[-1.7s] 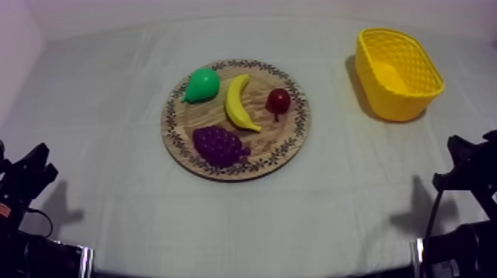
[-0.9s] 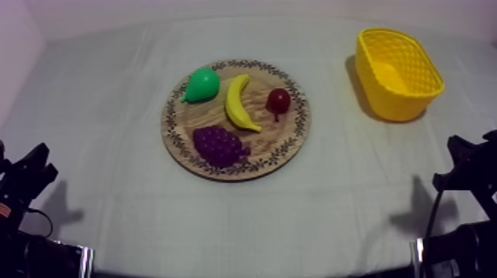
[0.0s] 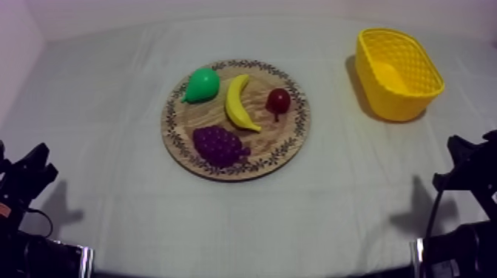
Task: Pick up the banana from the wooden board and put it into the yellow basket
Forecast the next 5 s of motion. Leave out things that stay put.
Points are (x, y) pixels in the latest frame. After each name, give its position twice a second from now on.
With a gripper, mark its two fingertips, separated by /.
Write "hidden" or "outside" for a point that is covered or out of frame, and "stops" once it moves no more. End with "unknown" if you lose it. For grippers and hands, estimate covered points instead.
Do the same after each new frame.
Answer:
robot's right gripper: (452, 140)/(452, 140) (451, 140)/(451, 140) (453, 135)/(453, 135) (469, 85)/(469, 85) (463, 22)/(463, 21) outside outside (300, 4)/(300, 3) (281, 11)/(282, 10) (258, 12)/(259, 12) (261, 13)/(262, 13)

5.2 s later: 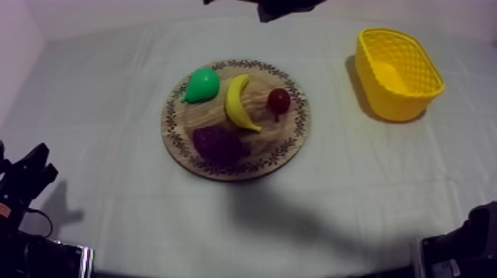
yellow toy banana: (238, 105) (238, 105) (238, 105) (238, 105) (238, 105) (238, 105) (238, 105) (244, 96) (268, 64) (339, 12) (412, 17)
robot's right gripper: (263, 17)/(263, 17) (250, 25)/(273, 19) (233, 31)/(278, 19) (220, 44)/(262, 34) (212, 73)/(248, 64) (220, 94)/(251, 84) (220, 104)/(248, 93) (227, 100)/(243, 95) (241, 70)/(259, 64) outside (400, 1)/(417, 2)

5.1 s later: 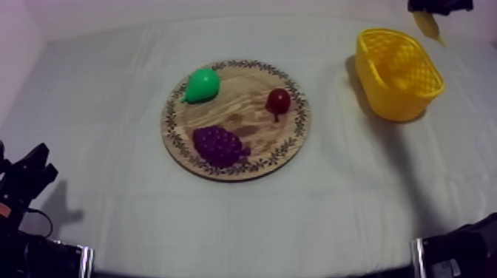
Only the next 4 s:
yellow toy banana: (425, 20) (419, 61) hidden hidden hidden hidden hidden hidden hidden
robot's right gripper: (408, 8)/(424, 9) (404, 53)/(419, 53) (392, 60)/(413, 59) (409, 41)/(426, 42) (448, 45)/(449, 45) (464, 97)/(465, 97) (450, 136)/(450, 135) stops

